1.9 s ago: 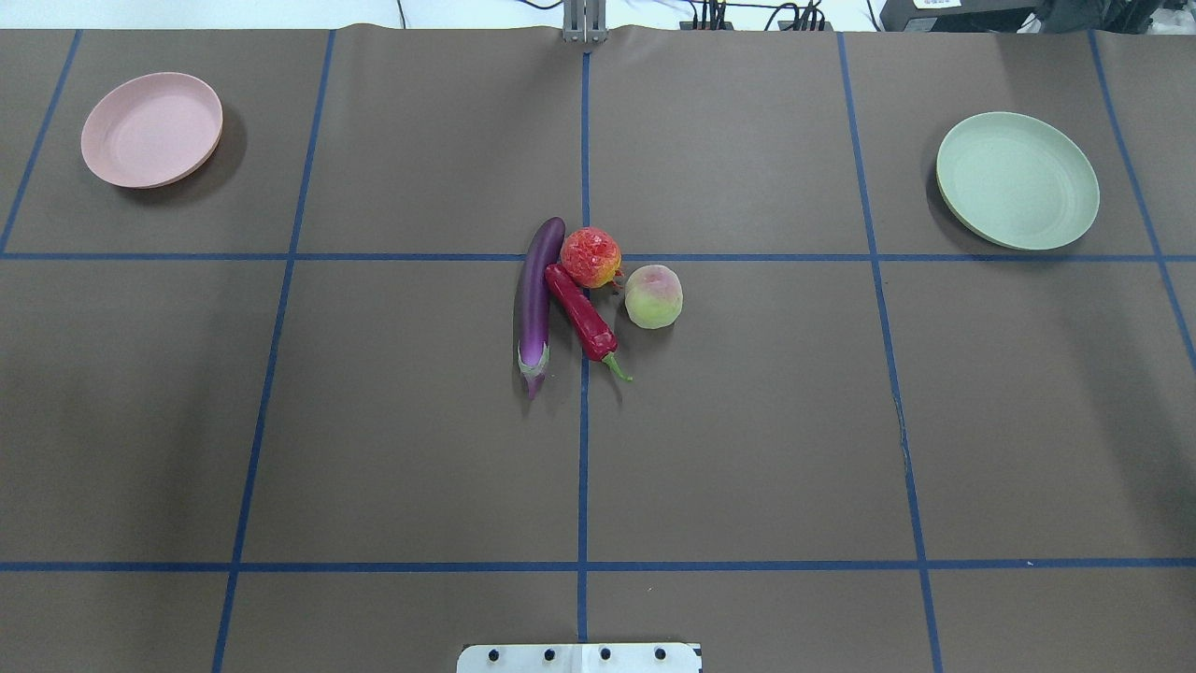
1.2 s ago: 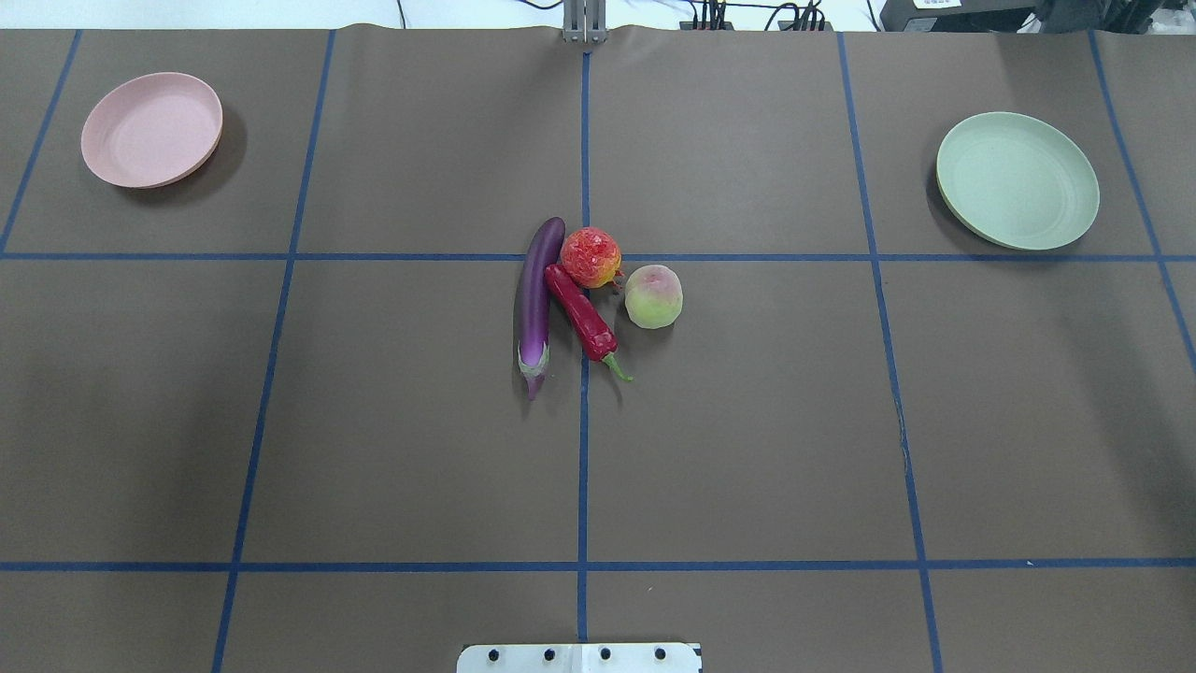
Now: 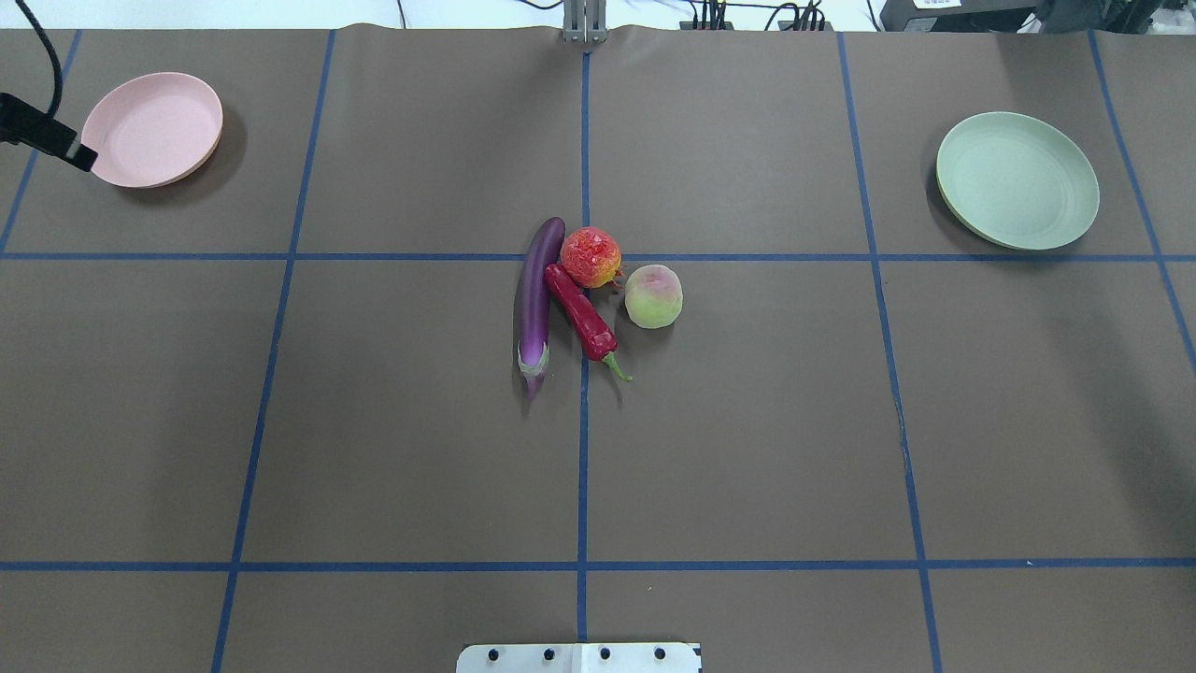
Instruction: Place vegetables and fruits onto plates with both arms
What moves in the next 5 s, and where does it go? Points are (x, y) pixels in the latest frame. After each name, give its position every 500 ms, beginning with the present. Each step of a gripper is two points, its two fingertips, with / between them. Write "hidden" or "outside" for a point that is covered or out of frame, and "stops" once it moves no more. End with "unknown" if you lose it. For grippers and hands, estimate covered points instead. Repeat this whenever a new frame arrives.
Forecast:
purple eggplant: (538, 303) (538, 303) (538, 303) (538, 303) (540, 304) (542, 306) (522, 282) (436, 202) (331, 112) (215, 67) (164, 78)
robot's left gripper: (31, 143)/(97, 166) (226, 215)/(297, 214) (420, 267)/(494, 259) (497, 303)/(565, 299) (501, 326)/(561, 324) (526, 332)/(553, 331) (512, 318)/(536, 317) (424, 237)/(451, 234) (315, 143)/(342, 143) (196, 90)/(224, 93) (132, 91)/(160, 97)
robot's right gripper: outside outside outside outside outside outside (1174, 176)/outside (1031, 139)/(1096, 150) (867, 163)/(939, 170) (752, 199)/(825, 204) (687, 231)/(756, 237)

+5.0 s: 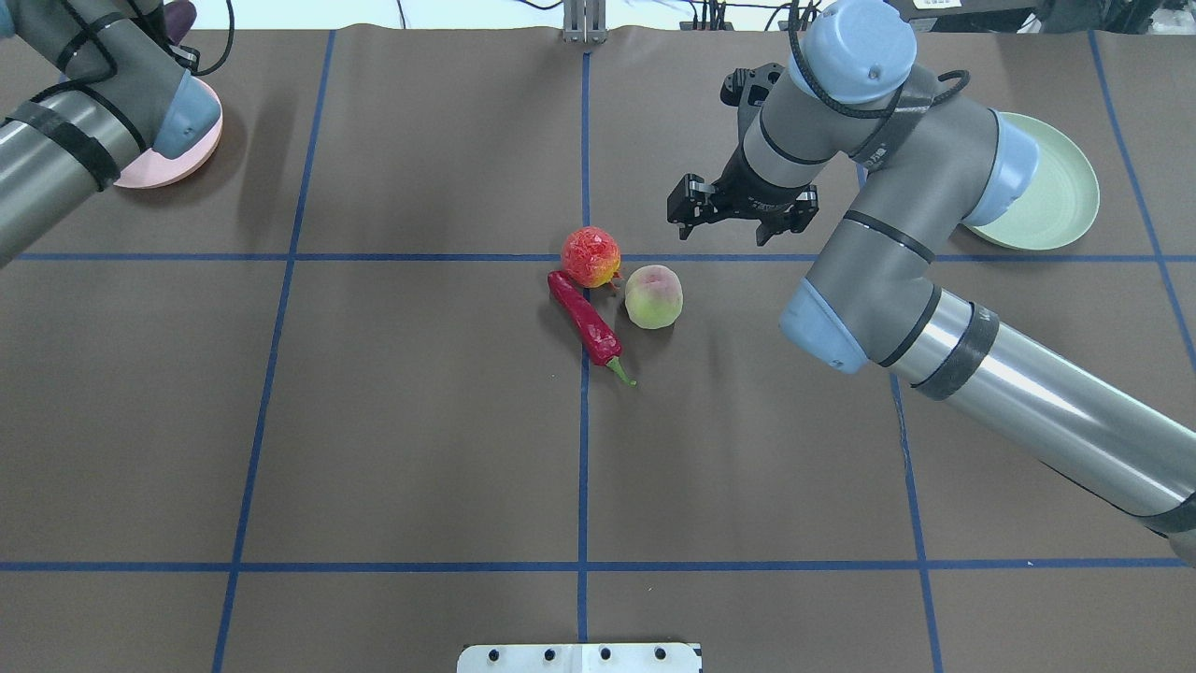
purple eggplant: (163, 79) (164, 91) hidden hidden hidden (161, 105) stops
green-pink peach: (652, 295) (652, 295) (652, 295) (652, 295) (652, 295) (652, 295) (652, 291) (677, 249) (793, 190) (909, 131) (1026, 71)
robot's left gripper: (132, 91)/(159, 98) (141, 113)/(167, 122) (119, 86)/(187, 109) (101, 64)/(178, 89) (98, 59)/(176, 84) (92, 54)/(171, 79) (92, 48)/(171, 73) (125, 41)/(204, 64) (197, 74)/(280, 81) (379, 205)/(459, 189) (496, 295)/(569, 272)
robot's right gripper: (686, 231)/(755, 237) (665, 244)/(735, 251) (646, 261)/(714, 265) (631, 274)/(699, 276) (624, 284)/(691, 284) (620, 290)/(686, 289) (627, 286)/(680, 287) (645, 237)/(699, 243) (728, 169)/(786, 178) (856, 110)/(917, 110) (990, 68)/(1055, 53)

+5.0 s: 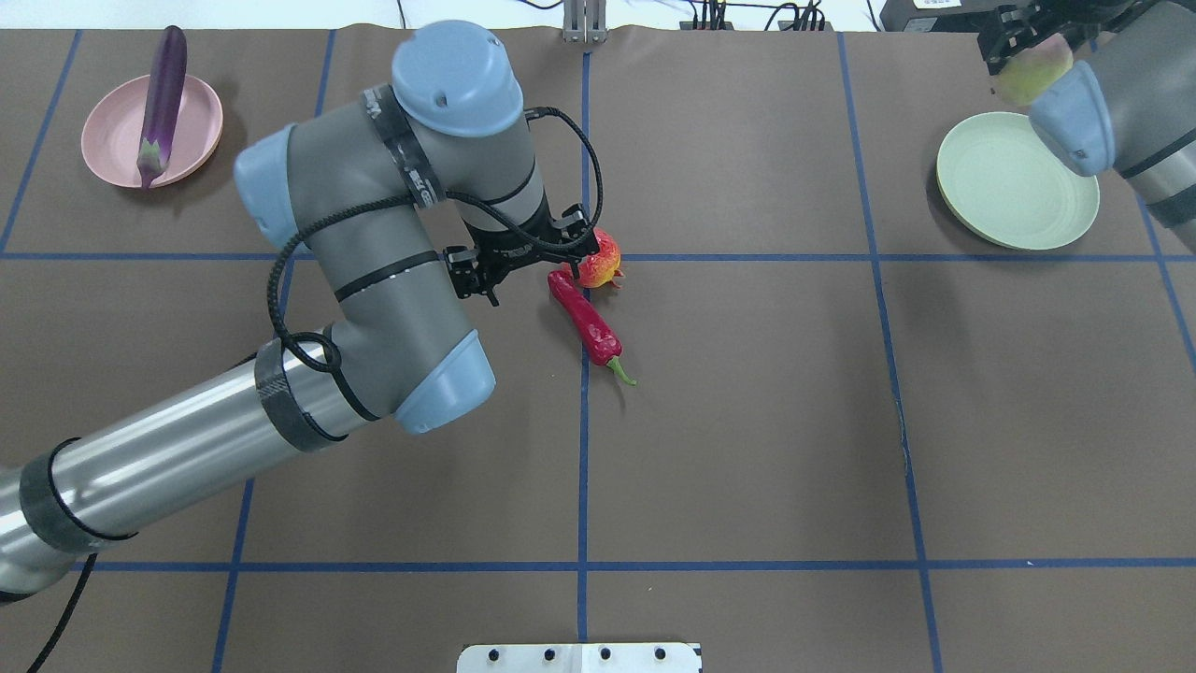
red chili pepper: (587, 322) (587, 322) (587, 322) (588, 323) (589, 311) (581, 278) (565, 258) (535, 213) (518, 185) hidden hidden
green-pink peach: (1030, 69) (1057, 73) (1066, 88) (1066, 103) (1060, 123) (1031, 159) (1004, 184) (993, 188) (987, 191) hidden hidden
robot's left gripper: (498, 297)/(571, 274) (546, 335)/(613, 310) (570, 350)/(632, 328) (578, 359)/(629, 340) (597, 343)/(624, 334) (586, 315)/(614, 304) (572, 299)/(601, 289) (557, 272)/(587, 262) (491, 194)/(524, 187) (357, 121)/(391, 122) (199, 70)/(234, 76)
robot's right gripper: (993, 68)/(1058, 53) (1031, 68)/(1095, 49) (1030, 91)/(1090, 74) (1033, 106)/(1092, 89) (1030, 123)/(1087, 107) (998, 163)/(1051, 147) (974, 187)/(1024, 171) (960, 186)/(1022, 167) (934, 175)/(997, 160) (880, 163)/(946, 160) (807, 176)/(873, 183)

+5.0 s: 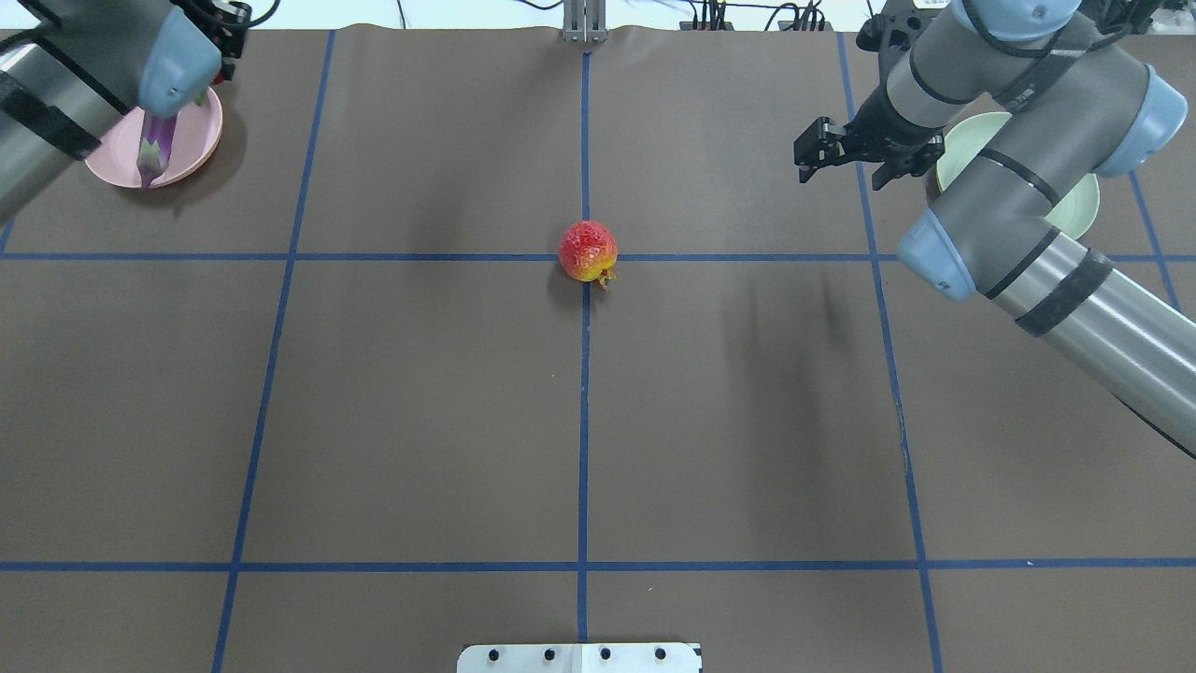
red chili pepper: hidden hidden hidden hidden (101, 97) hidden (118, 129) stops
robot's left gripper: (194, 68)/(229, 75) (67, 50)/(101, 59) (63, 78)/(95, 91) (69, 110)/(100, 126) (66, 117)/(99, 133) (56, 97)/(125, 130) (45, 78)/(119, 108) (33, 64)/(108, 93) (33, 61)/(108, 90) (33, 61)/(109, 90) (33, 50)/(110, 78)
robot's right gripper: (805, 177)/(871, 183) (726, 192)/(793, 203) (667, 207)/(735, 221) (640, 214)/(707, 229) (632, 221)/(699, 235) (629, 224)/(697, 238) (604, 227)/(672, 239) (573, 222)/(639, 232) (561, 230)/(626, 238) (558, 241)/(622, 248) (564, 244)/(614, 250)

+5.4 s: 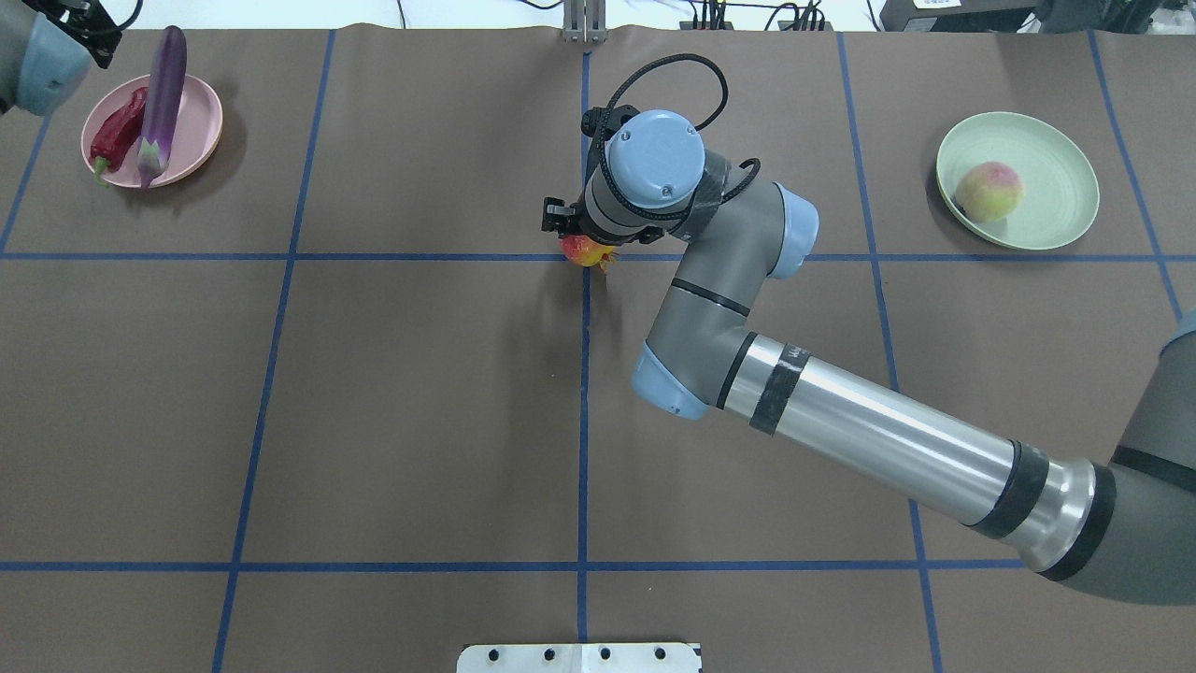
red pomegranate: (589, 236) (644, 197) (699, 159) (774, 120) (906, 83) (1007, 67) (1047, 105) (1059, 143) (1056, 157) (1066, 161) (1069, 163)
robot's left gripper: (22, 37)/(101, 64) outside/(20, 110) outside outside outside outside outside outside outside outside outside
robot's right gripper: (566, 229)/(616, 235) (574, 195)/(626, 204) (618, 161)/(669, 170) (756, 112)/(805, 112) (892, 78)/(940, 73) (992, 68)/(1038, 58) (1032, 109)/(1078, 102) (1039, 148)/(1084, 142) (1030, 147)/(1086, 138) (1088, 113)/(1153, 105) (1191, 133)/outside

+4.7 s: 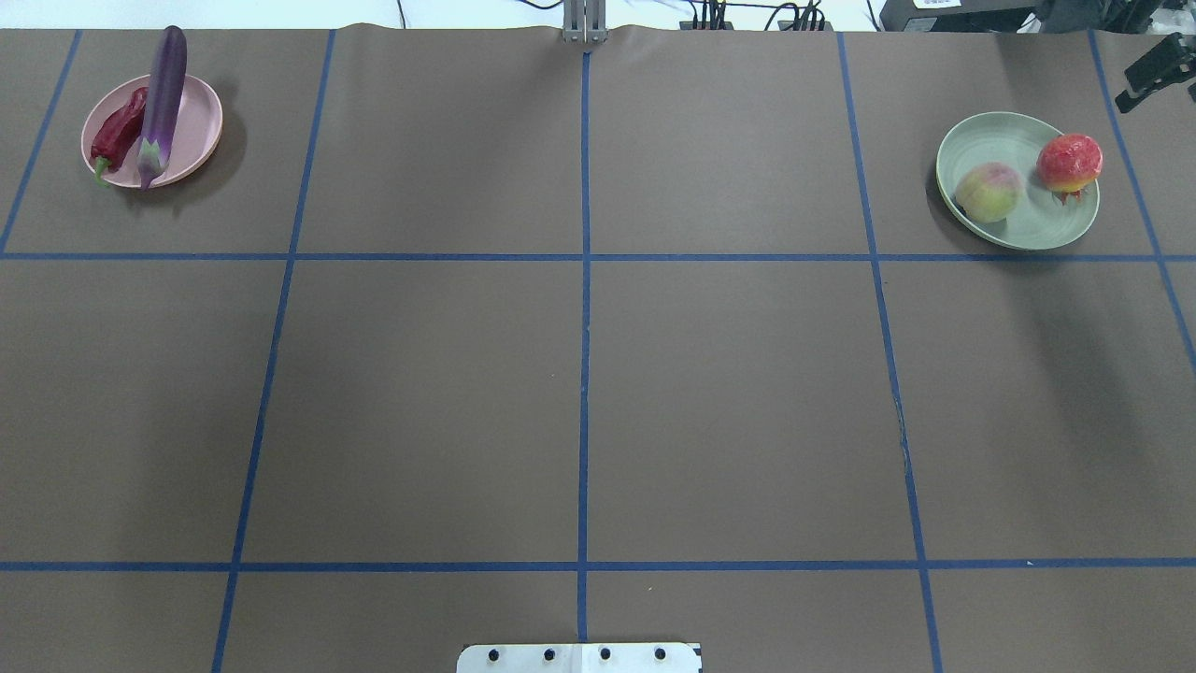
robot's right gripper: (1122, 110)/(1188, 100) outside outside outside outside outside outside outside stops

